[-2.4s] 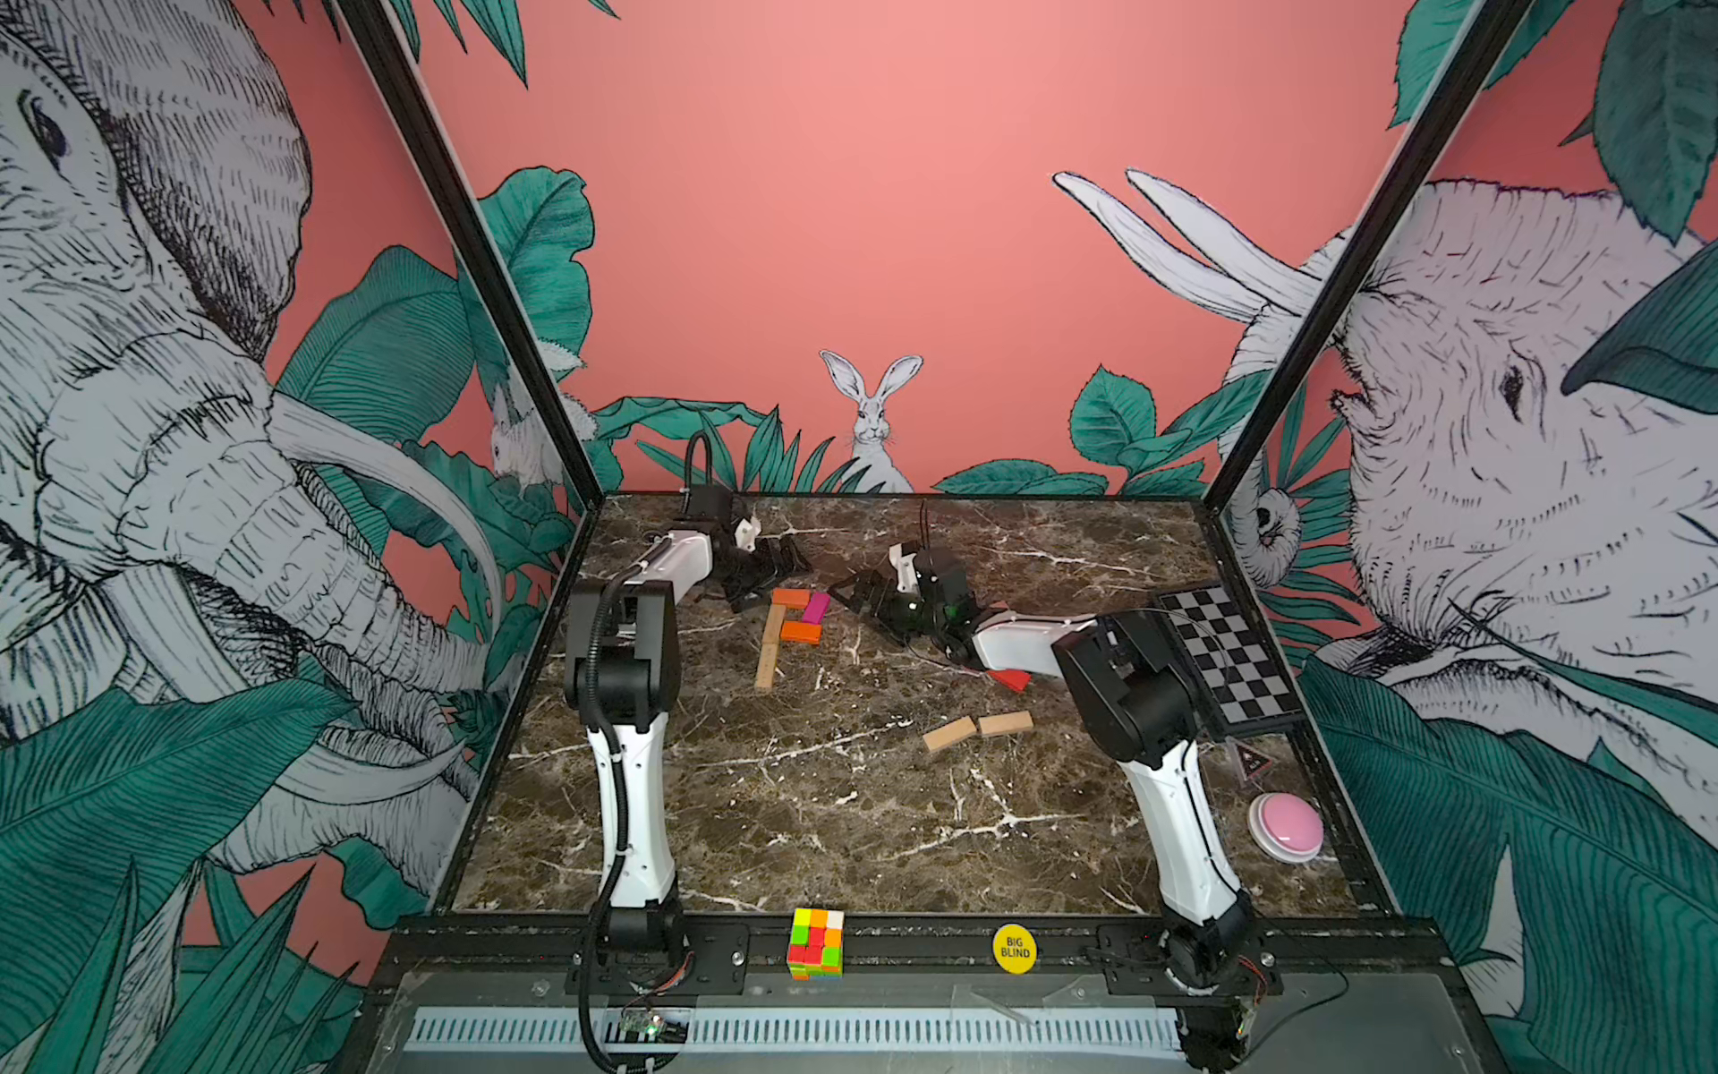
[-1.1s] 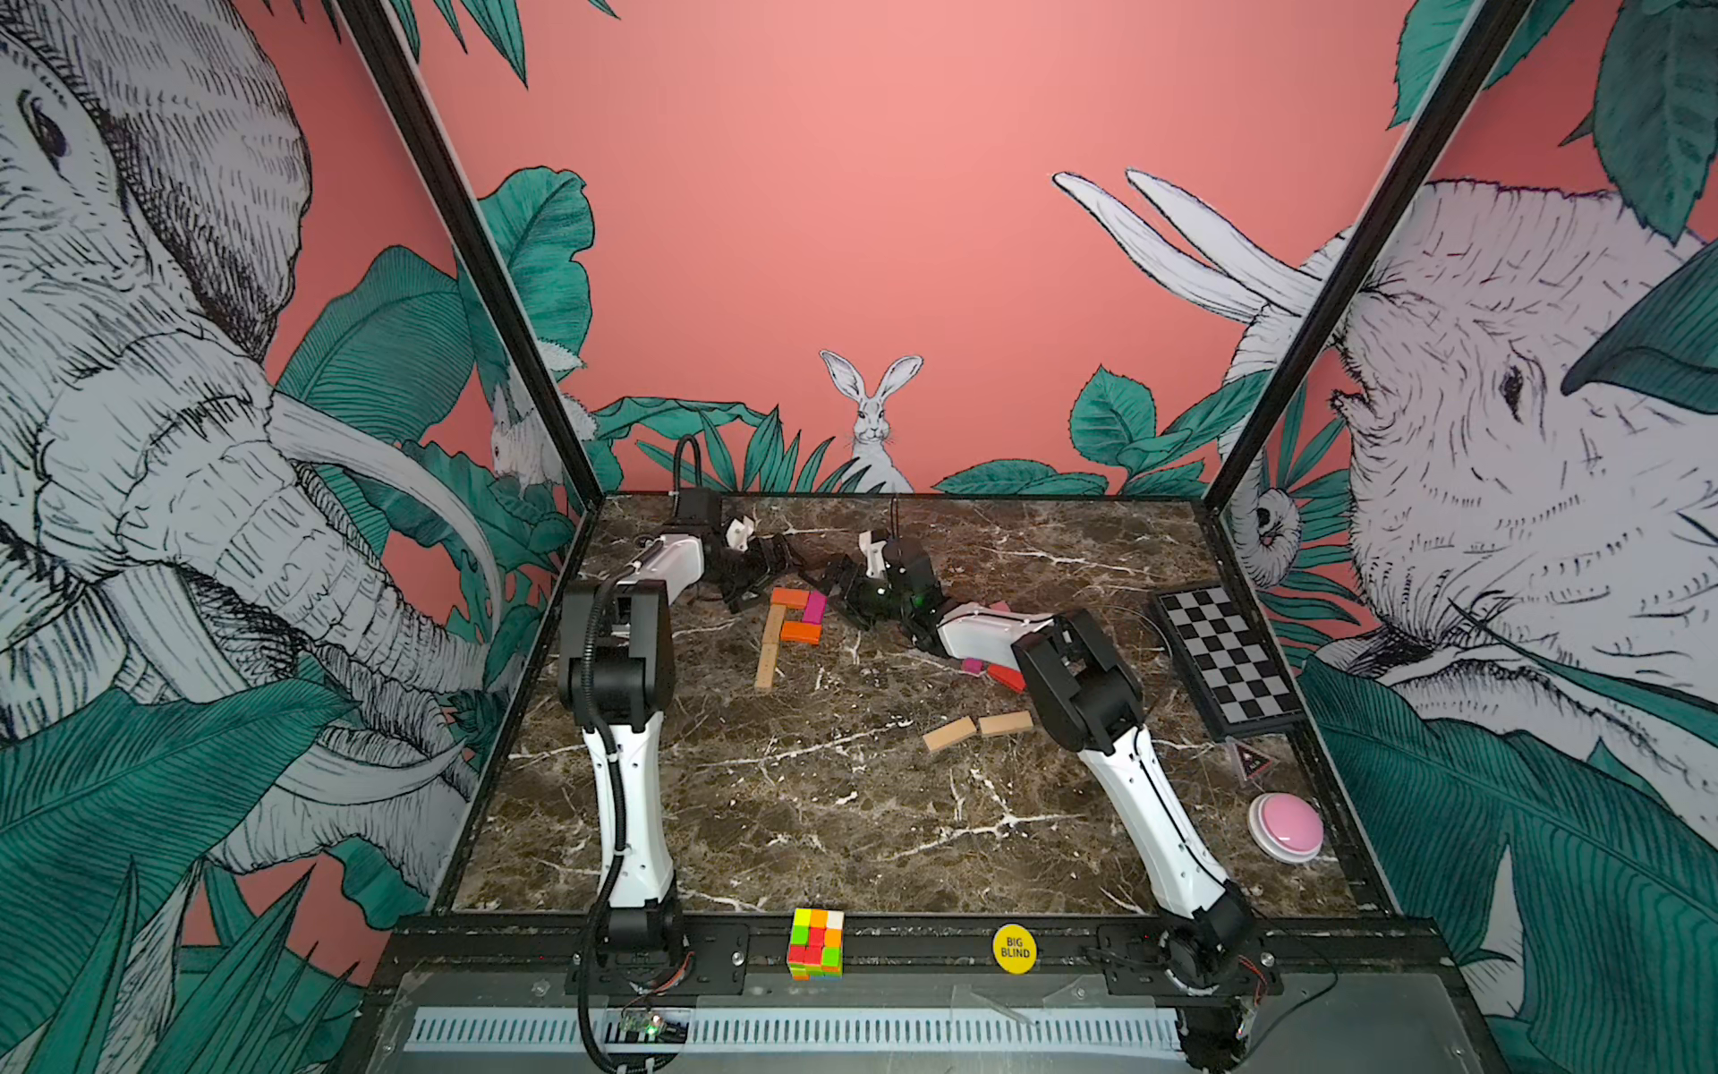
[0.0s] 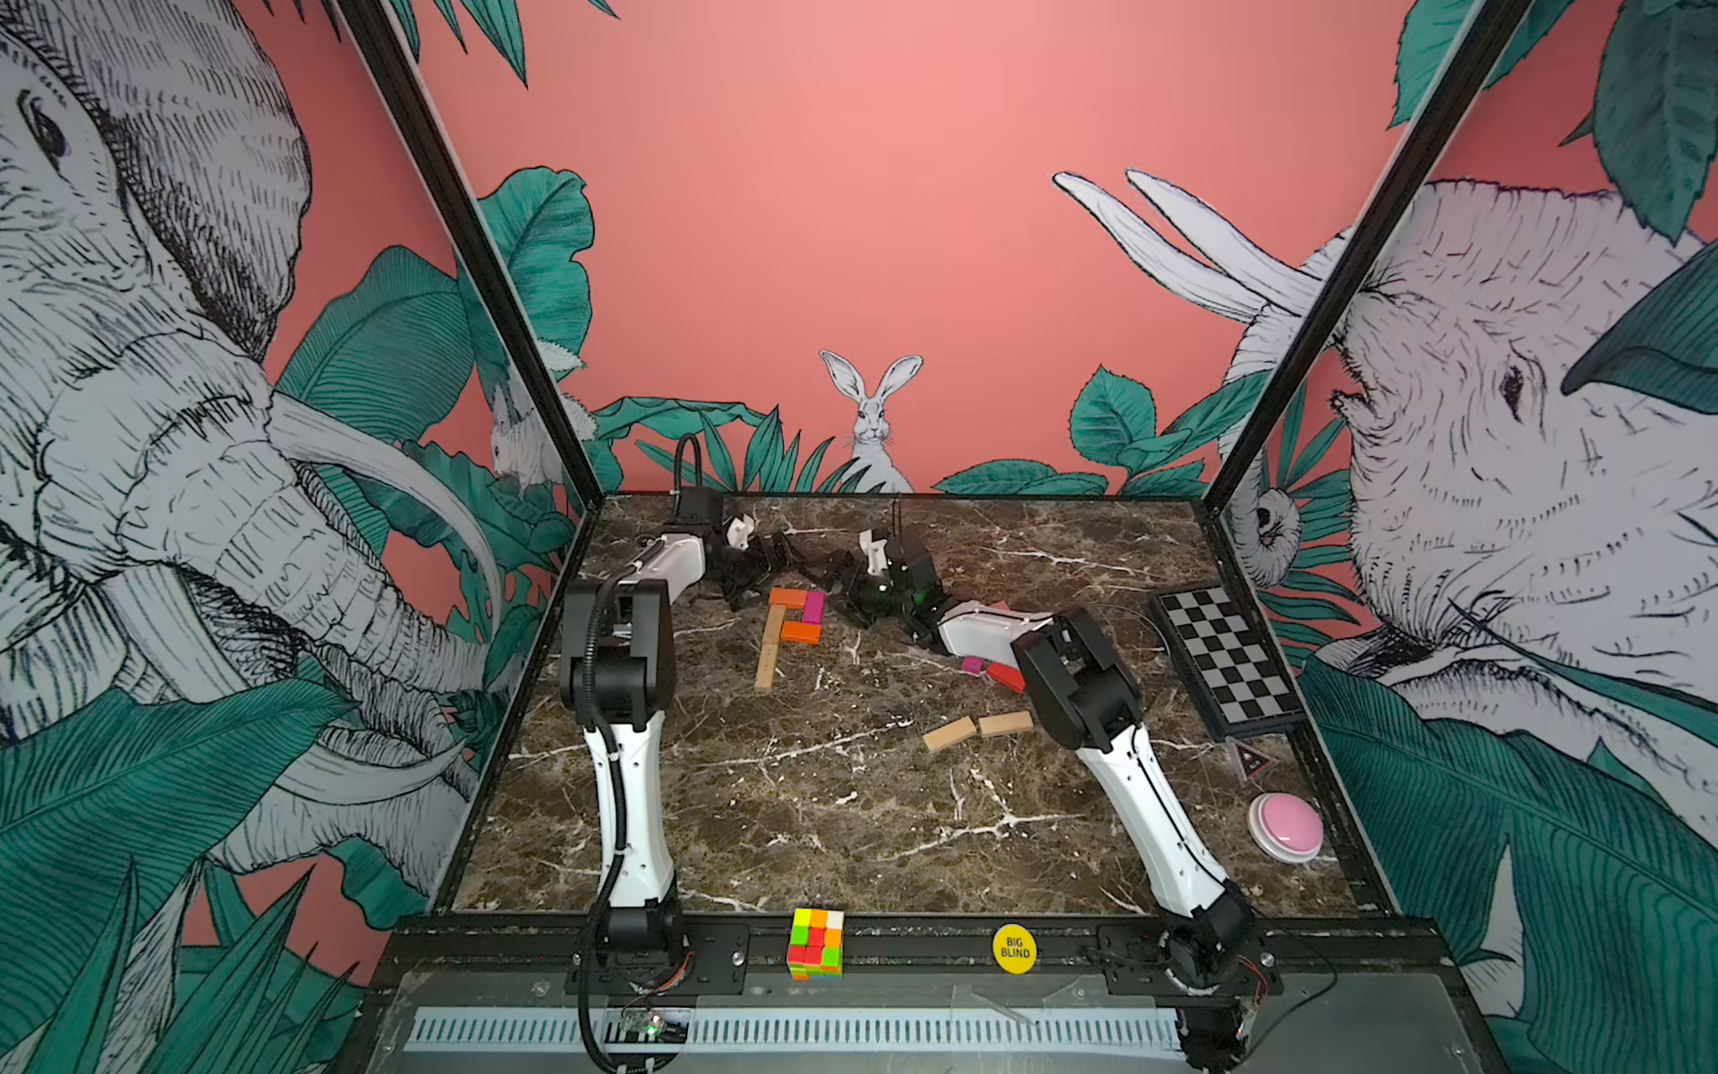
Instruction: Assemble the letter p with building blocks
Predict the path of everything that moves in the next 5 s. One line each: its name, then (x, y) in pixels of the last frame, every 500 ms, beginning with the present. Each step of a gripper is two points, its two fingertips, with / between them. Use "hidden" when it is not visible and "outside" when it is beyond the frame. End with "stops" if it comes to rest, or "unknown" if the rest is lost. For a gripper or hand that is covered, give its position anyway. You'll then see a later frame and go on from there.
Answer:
left gripper: (792, 548)/(800, 567) (796, 548)/(804, 567) (797, 548)/(806, 567) (788, 541)/(801, 560) (770, 575)/(780, 595) (780, 636)/(778, 657) (797, 652)/(789, 671) (800, 639)/(792, 655) (800, 634)/(792, 650) (802, 632)/(794, 648) (799, 650)/(791, 668)
right gripper: (808, 575)/(821, 558) (814, 575)/(827, 558) (817, 575)/(831, 558) (818, 574)/(832, 558) (829, 556)/(847, 541) (861, 563)/(879, 550) (902, 609)/(918, 596) (910, 618)/(926, 604) stops

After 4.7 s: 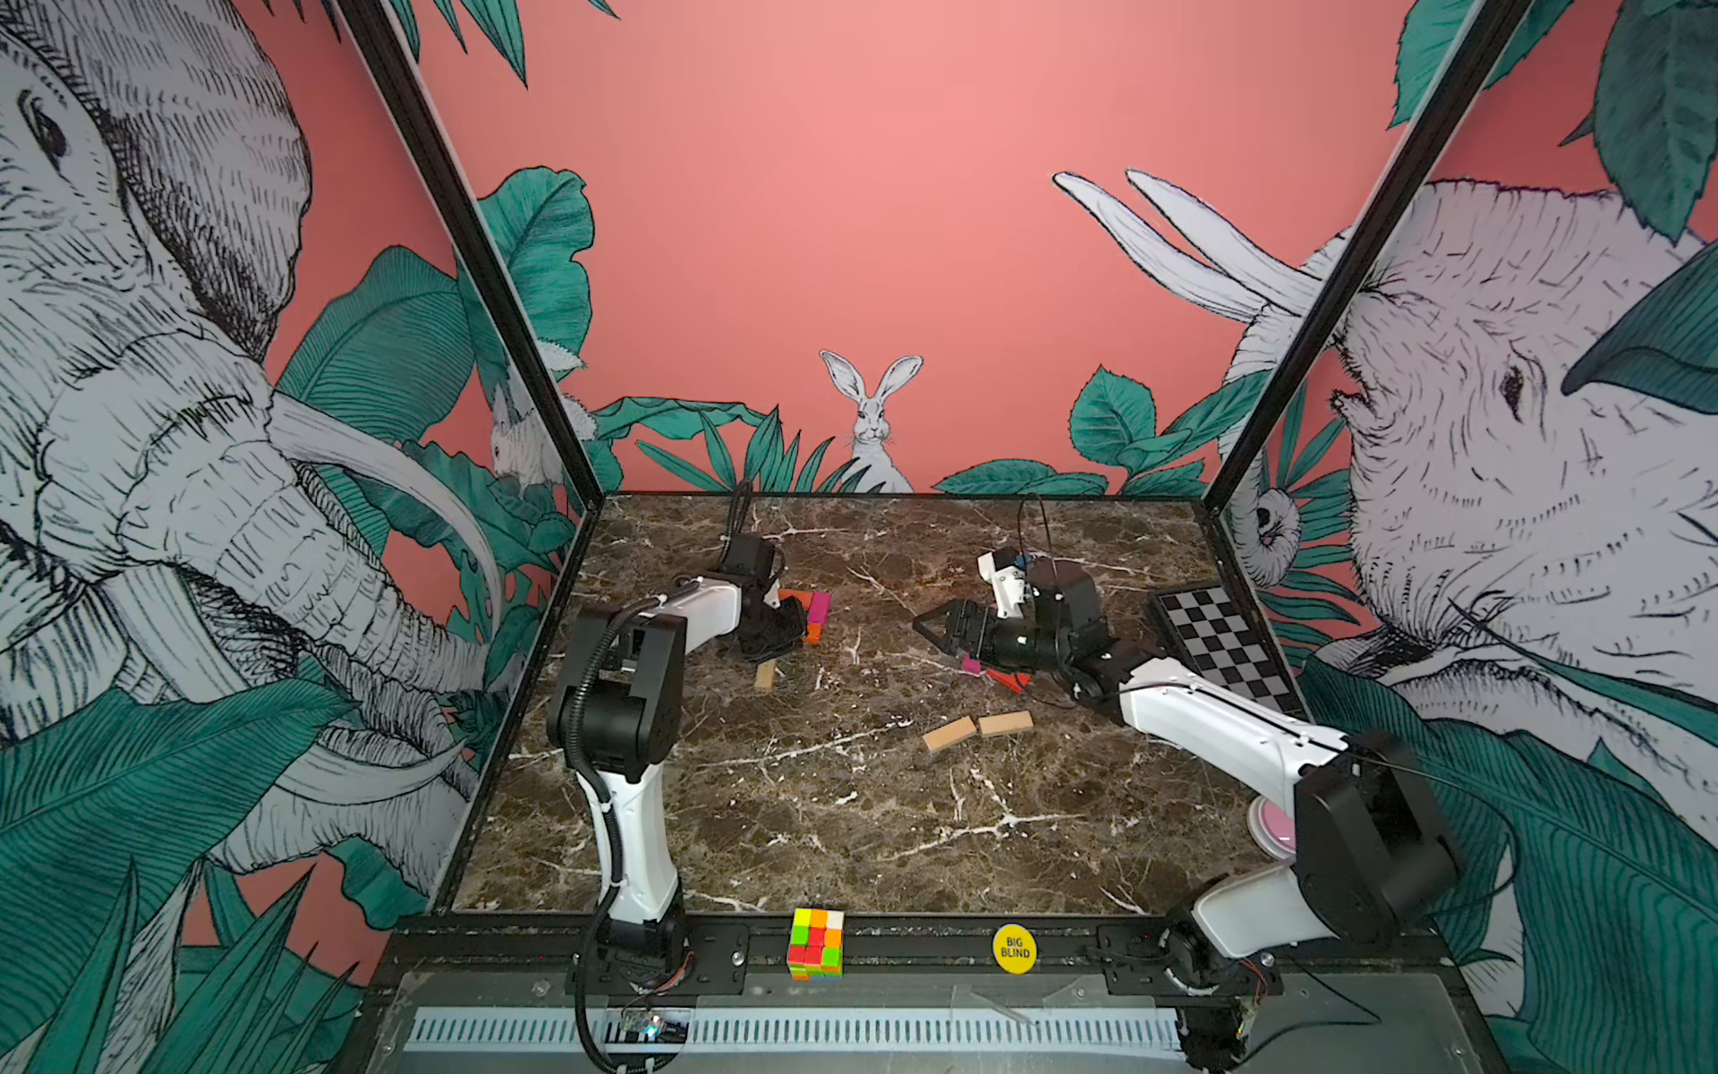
left gripper: (803, 631)/(795, 647) (797, 663)/(789, 682) (808, 623)/(805, 642) (801, 630)/(796, 653) (793, 639)/(787, 664) (791, 651)/(783, 677) (790, 658)/(782, 685) (792, 658)/(784, 685) (791, 660)/(783, 687) (790, 669)/(779, 698) (789, 671)/(778, 701)
right gripper: (913, 623)/(929, 609) (907, 620)/(923, 607) (937, 631)/(948, 615) (1006, 656)/(1010, 628) (1000, 660)/(1012, 640) (974, 659)/(1000, 653) (958, 657)/(993, 661) (954, 655)/(989, 659) (947, 654)/(979, 652) (943, 664)/(964, 652) (941, 672)/(957, 654)

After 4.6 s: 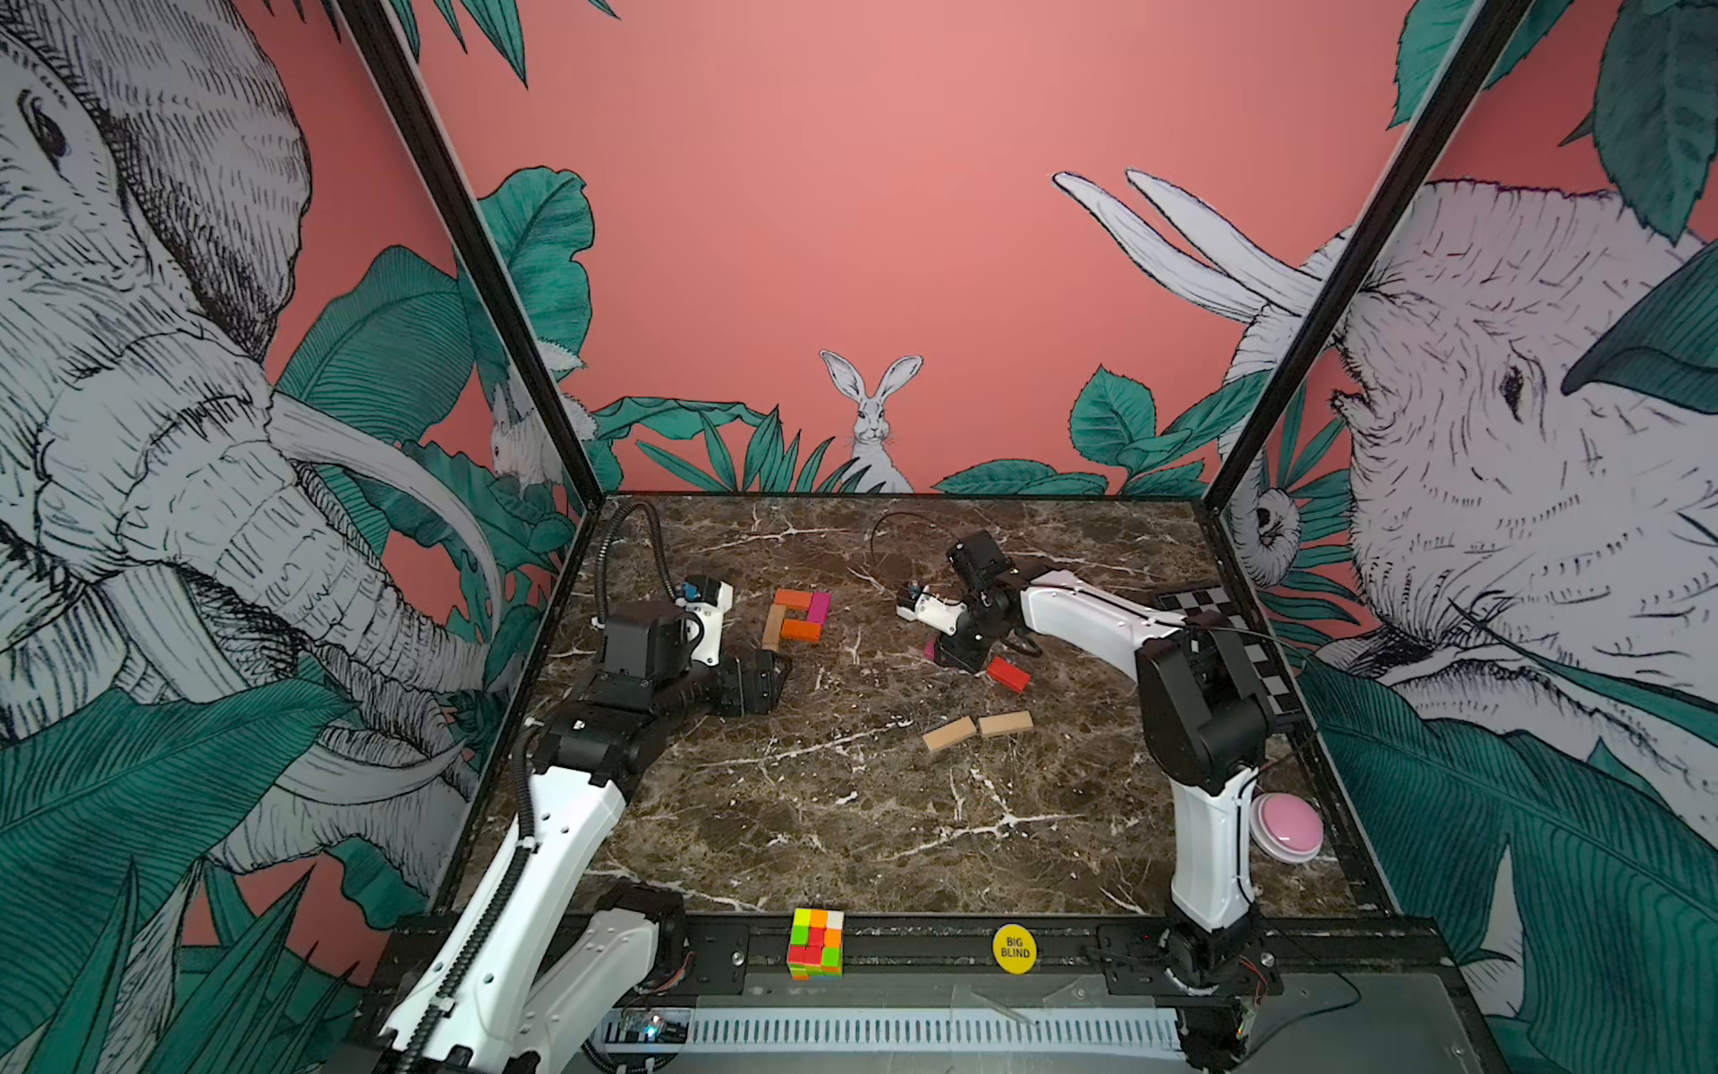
right gripper: (942, 666)/(961, 652) (941, 673)/(956, 655) (940, 680)/(951, 657) (938, 670)/(951, 654) (940, 631)/(964, 635) (966, 593)/(989, 589) (979, 613)/(1009, 605) (989, 616)/(1019, 610) stops

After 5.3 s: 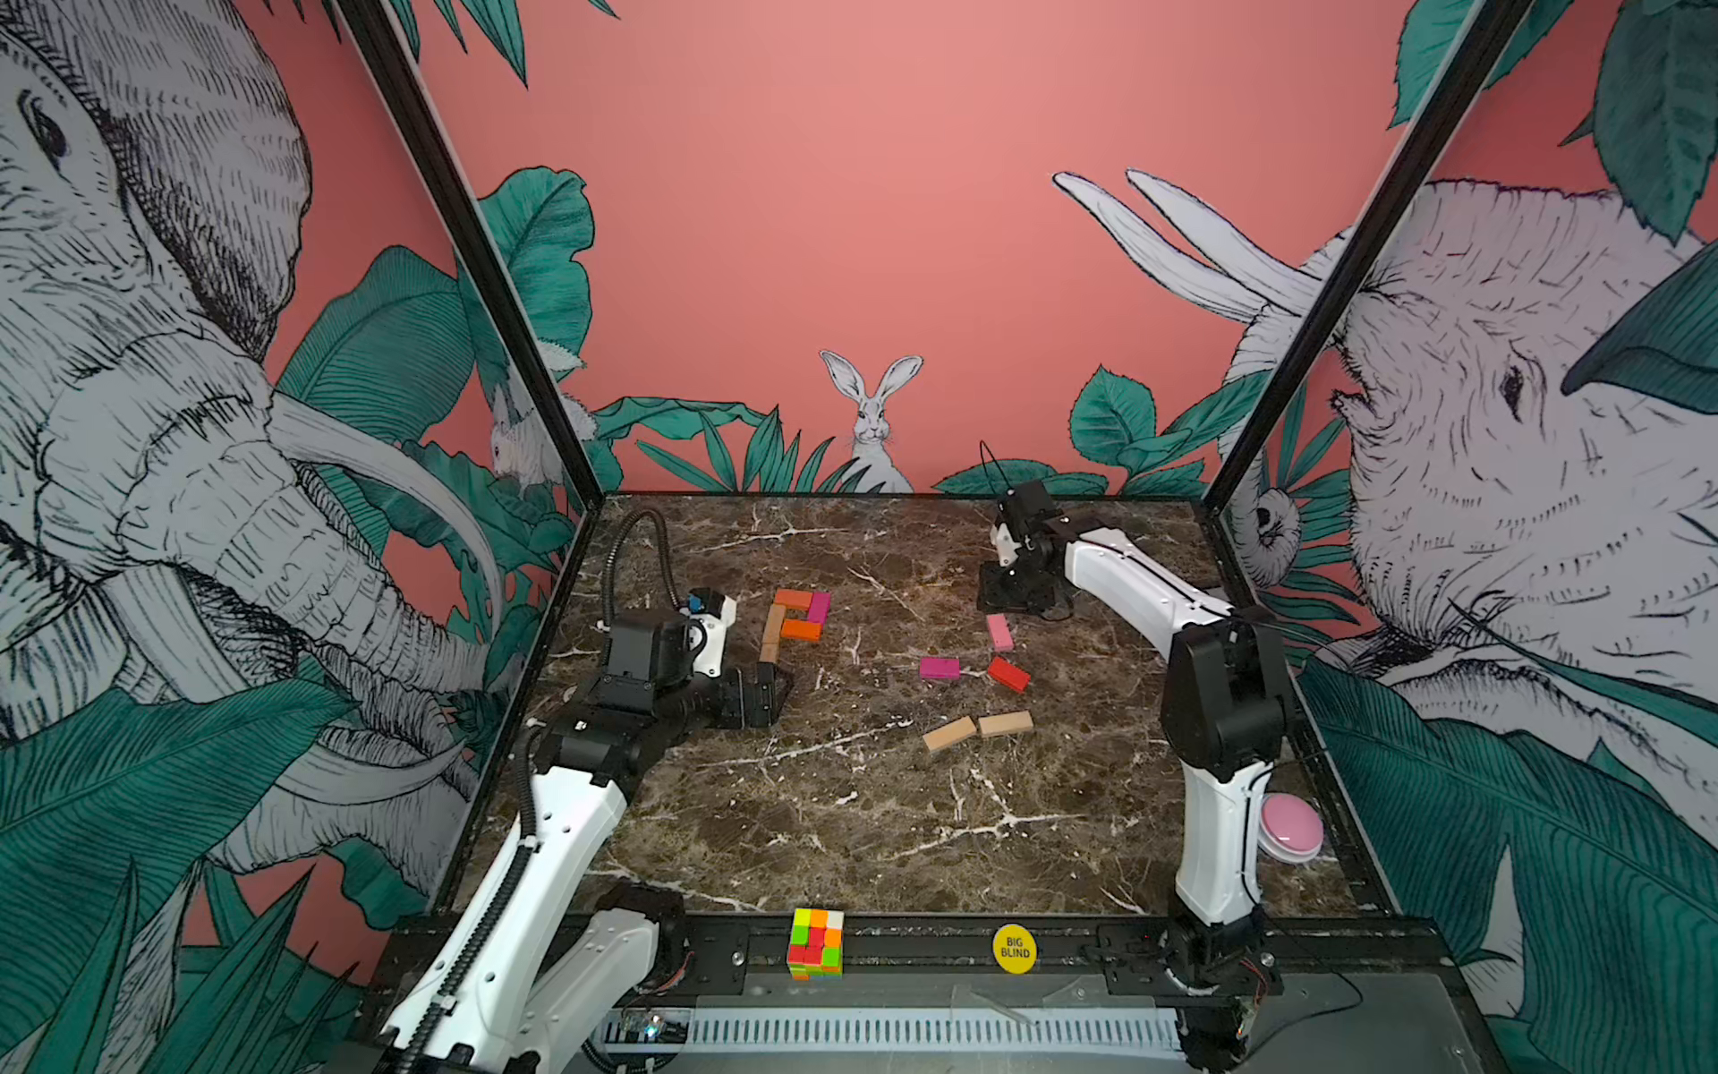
light pink block: (999, 634) (1001, 636) (1001, 636) (1001, 636) (992, 658) (980, 676) stops
right gripper: (983, 609)/(1012, 609) (985, 634)/(1017, 631) (985, 634)/(1017, 631) (985, 634)/(1017, 631) (974, 656)/(1006, 655) (963, 672)/(995, 672) stops

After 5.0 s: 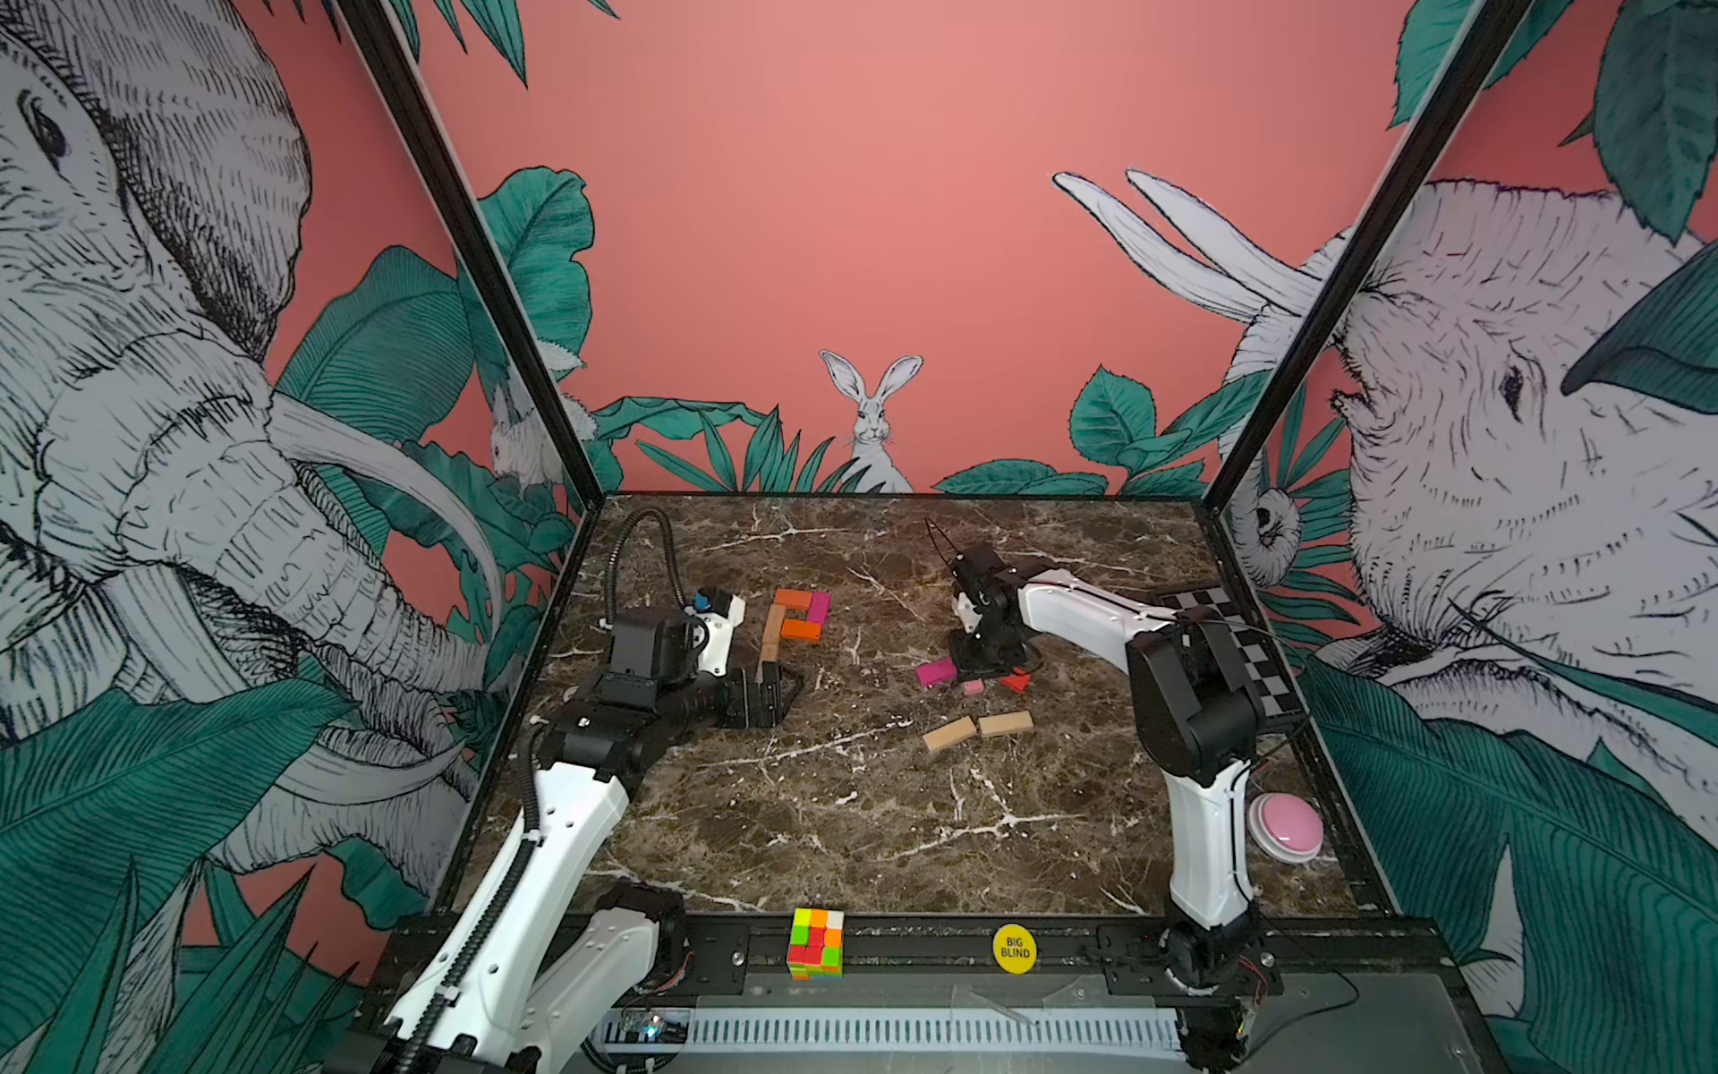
left gripper: (803, 682)/(787, 714) (803, 682)/(787, 714) (803, 682)/(787, 714) (803, 682)/(787, 714) (803, 682)/(787, 714) (803, 682)/(787, 714) (801, 680)/(785, 712) (883, 716)/(859, 747) (953, 751)/(920, 779) (961, 750)/(926, 773) (962, 748)/(929, 767)
right gripper: (958, 677)/(991, 674) (950, 682)/(980, 677) (945, 682)/(974, 677) (942, 682)/(974, 677) (942, 682)/(974, 677) (940, 684)/(974, 678) (941, 676)/(974, 669) (1010, 679)/(1025, 659) (1059, 695)/(1061, 666) (1062, 709)/(1062, 681) (1061, 714)/(1061, 687)

